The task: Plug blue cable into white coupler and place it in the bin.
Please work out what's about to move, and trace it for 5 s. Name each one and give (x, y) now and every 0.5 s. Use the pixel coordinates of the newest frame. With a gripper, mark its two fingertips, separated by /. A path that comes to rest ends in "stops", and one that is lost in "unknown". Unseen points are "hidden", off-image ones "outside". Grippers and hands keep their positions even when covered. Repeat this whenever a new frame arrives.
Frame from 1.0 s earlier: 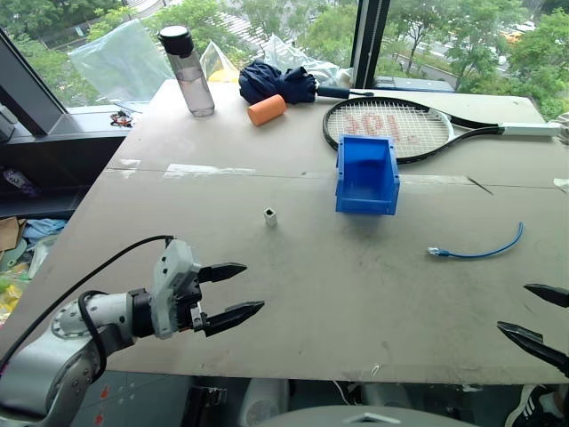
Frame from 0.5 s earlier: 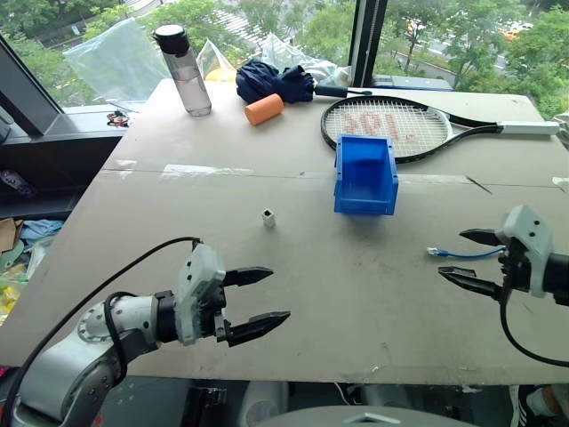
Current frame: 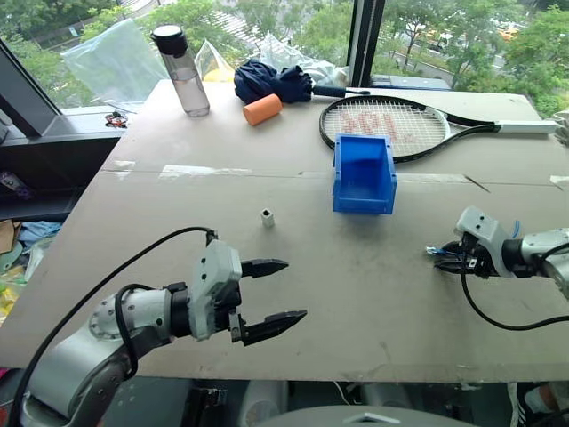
blue cable: (480, 250) (448, 250) (408, 249) (398, 248) (388, 246) (385, 208) (382, 196) (387, 206) (389, 210) (391, 193) (388, 187)
left gripper: (289, 264)/(308, 311) (285, 262)/(303, 308) (300, 255)/(314, 289) (321, 255)/(329, 275) (341, 255)/(344, 261) (344, 244)/(347, 248) (343, 237)/(346, 241) (343, 241)/(347, 245) (343, 238)/(348, 244) (270, 207)/(297, 227) (263, 205)/(287, 224)
right gripper: (436, 252)/(433, 264) (407, 252)/(406, 258) (393, 261)/(388, 274) (414, 270)/(403, 291) (436, 278)/(418, 309) (385, 241)/(374, 258) (350, 218)/(344, 225) (341, 224)/(338, 229) (339, 224)/(336, 228) (343, 206)/(341, 209) (343, 205)/(340, 209)

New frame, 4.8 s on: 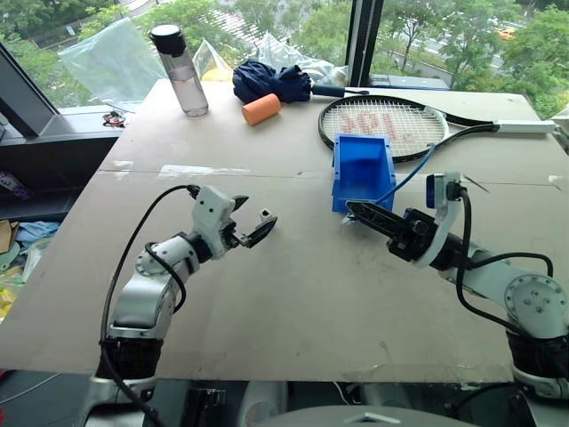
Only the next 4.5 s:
blue cable: (395, 189) (377, 185) (360, 181) (342, 183) (339, 183) (335, 185) (323, 188) (354, 163) (388, 142) (375, 154)
white coupler: (268, 218) (290, 231) (312, 243) (323, 248) (323, 250) (323, 250) (323, 250) (334, 225) (353, 196) (365, 194)
left gripper: (249, 197)/(277, 217) (284, 218)/(302, 235) (320, 239)/(326, 252) (333, 246)/(338, 259) (333, 247)/(337, 261) (333, 248)/(337, 261) (333, 248)/(336, 262) (318, 241)/(326, 263) (300, 222)/(318, 250) (294, 206)/(320, 232)
right gripper: (348, 201)/(345, 205) (336, 210)/(334, 216) (325, 220)/(322, 227) (317, 228)/(315, 236) (317, 230)/(315, 239) (317, 233)/(314, 242) (315, 236)/(312, 245) (330, 206)/(327, 214) (352, 166)/(349, 171) (389, 141)/(367, 152)

